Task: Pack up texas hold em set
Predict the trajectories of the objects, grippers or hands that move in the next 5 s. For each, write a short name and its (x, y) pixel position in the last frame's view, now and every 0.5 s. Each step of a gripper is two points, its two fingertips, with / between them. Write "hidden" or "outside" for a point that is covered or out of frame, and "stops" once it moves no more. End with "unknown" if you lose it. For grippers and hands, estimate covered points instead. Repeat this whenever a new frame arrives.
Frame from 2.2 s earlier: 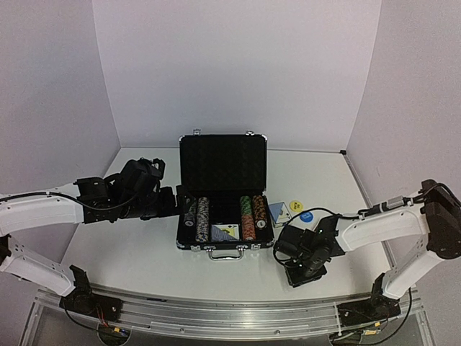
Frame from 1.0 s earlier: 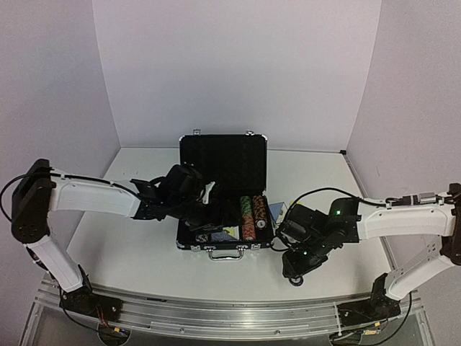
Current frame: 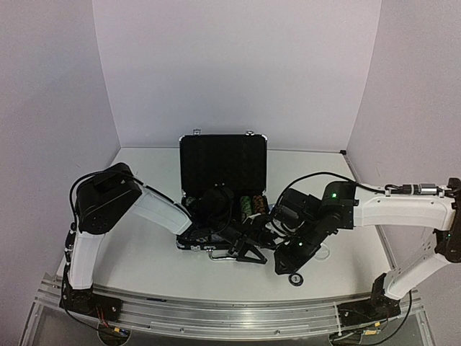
purple poker chip: (281, 265) (279, 265) (277, 265) (274, 266) (274, 266) (268, 250) (258, 224) (233, 193) (194, 218) (187, 226) (188, 227)
robot's left gripper: (266, 261)/(275, 247) (273, 267)/(280, 256) (278, 272)/(284, 262) (279, 270)/(283, 262) (277, 271)/(280, 266) (278, 270)/(280, 268) (261, 230)/(263, 230) (234, 186)/(234, 190) (189, 222)/(187, 226) (185, 225)/(184, 229) (189, 229)/(188, 232)
robot's right gripper: (277, 271)/(286, 264) (276, 270)/(285, 263) (274, 271)/(282, 263) (271, 270)/(279, 262) (271, 272)/(279, 263) (269, 271)/(284, 256) (280, 259)/(298, 239) (291, 219)/(323, 209) (291, 215)/(322, 213) (285, 216)/(315, 217) (283, 218)/(314, 218)

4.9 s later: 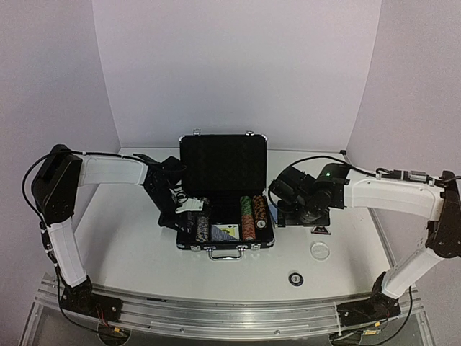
robot's left gripper: (187, 229)/(186, 232) (190, 227)/(190, 230) (190, 226)/(189, 231) (190, 226)/(189, 231) (190, 224)/(189, 229) (188, 222)/(188, 228) (187, 213)/(186, 219) (195, 178)/(193, 205) (202, 127)/(222, 137) (176, 181)/(199, 177) (175, 186)/(197, 181)
robot's right gripper: (284, 217)/(314, 217) (284, 219)/(313, 219) (282, 220)/(312, 220) (280, 221)/(310, 220) (278, 221)/(308, 220) (277, 222)/(306, 220) (276, 222)/(306, 220) (276, 220)/(306, 219) (297, 237)/(329, 236) (290, 268)/(317, 266) (285, 280)/(306, 276)

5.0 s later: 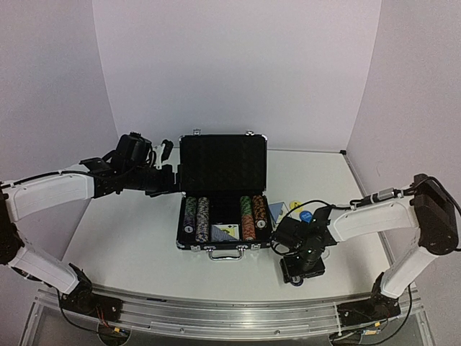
purple poker chip: (295, 279) (295, 279) (295, 279) (295, 279) hidden (280, 257) (280, 257) (279, 257) (278, 258) (277, 258) (265, 245)
robot's left gripper: (175, 187)/(197, 182) (174, 187)/(197, 182) (173, 188)/(196, 183) (173, 188)/(196, 182) (178, 188)/(199, 181) (231, 230)/(245, 219) (254, 249)/(265, 236) (265, 258)/(274, 246) (268, 261)/(275, 251) (272, 262)/(276, 257) (275, 260)/(276, 259)
robot's right gripper: (285, 280)/(306, 276) (288, 282)/(303, 278) (289, 283)/(302, 280) (290, 283)/(301, 280) (291, 278)/(302, 274) (278, 266)/(289, 261) (275, 262)/(285, 256) stops

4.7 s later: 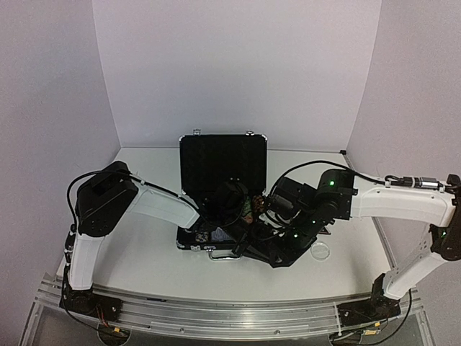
purple poker chip: (277, 259) (254, 233) (231, 207) (209, 188) (196, 211) (186, 229) stops
robot's left gripper: (274, 261)/(275, 260) (280, 248)/(281, 247) (235, 166)/(237, 167) (199, 194)/(199, 196) (181, 221)/(180, 223) (184, 229)/(183, 231) (186, 228)/(185, 230) (187, 228)/(186, 231) (188, 229)/(187, 232) (187, 226)/(186, 230) (189, 187)/(186, 215)
robot's right gripper: (273, 263)/(282, 256) (268, 260)/(290, 243) (292, 230)/(321, 218) (287, 221)/(320, 214) (279, 220)/(312, 216) (275, 220)/(307, 216) (275, 221)/(308, 217) (275, 223)/(308, 219) (275, 225)/(308, 220) (272, 224)/(305, 219) (272, 223)/(305, 218)

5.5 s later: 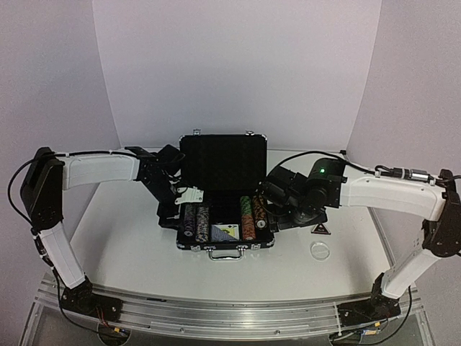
blue playing card box: hidden hidden hidden hidden (280, 214) (280, 214) (280, 214) (281, 214) (282, 212) (283, 211) (256, 218)
robot's left gripper: (188, 204)/(184, 230) (188, 207)/(186, 233) (190, 204)/(190, 229) (193, 187)/(191, 215) (177, 127)/(205, 132) (155, 191)/(182, 186) (151, 195)/(179, 189) (151, 196)/(179, 189) (151, 197)/(178, 190) (169, 196)/(194, 189) (220, 210)/(234, 196)
robot's right gripper: (275, 221)/(308, 215) (275, 223)/(309, 217) (274, 228)/(307, 221) (274, 227)/(307, 220) (302, 206)/(333, 208) (279, 218)/(303, 216) (276, 223)/(297, 218) (274, 220)/(294, 214) (277, 219)/(291, 214) (285, 214)/(298, 207) (259, 230)/(267, 216)

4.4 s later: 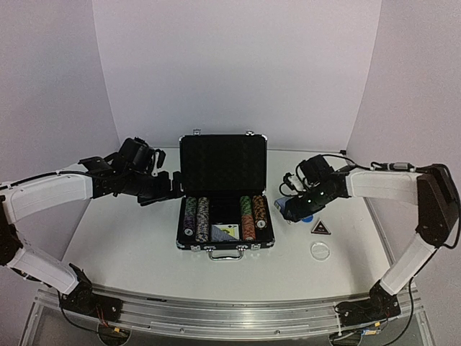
blue playing card box: (287, 210) (260, 217) (250, 218) (246, 218) (239, 213) (225, 203) (220, 200) (220, 204) (222, 205) stops
robot's left gripper: (164, 197)/(189, 190) (217, 206)/(232, 193) (233, 221)/(243, 208) (237, 220)/(243, 211) (239, 218)/(241, 215) (211, 202)/(213, 199) (210, 199)/(213, 197) (212, 205)/(215, 203) (215, 206)/(218, 204) (219, 206)/(223, 204) (218, 206)/(223, 203)
robot's right gripper: (285, 216)/(299, 210) (262, 231)/(270, 217) (254, 231)/(260, 216) (252, 230)/(258, 214) (251, 229)/(259, 210) (260, 206)/(279, 185) (278, 205)/(303, 189) (288, 200)/(315, 186) (289, 199)/(317, 186) stops

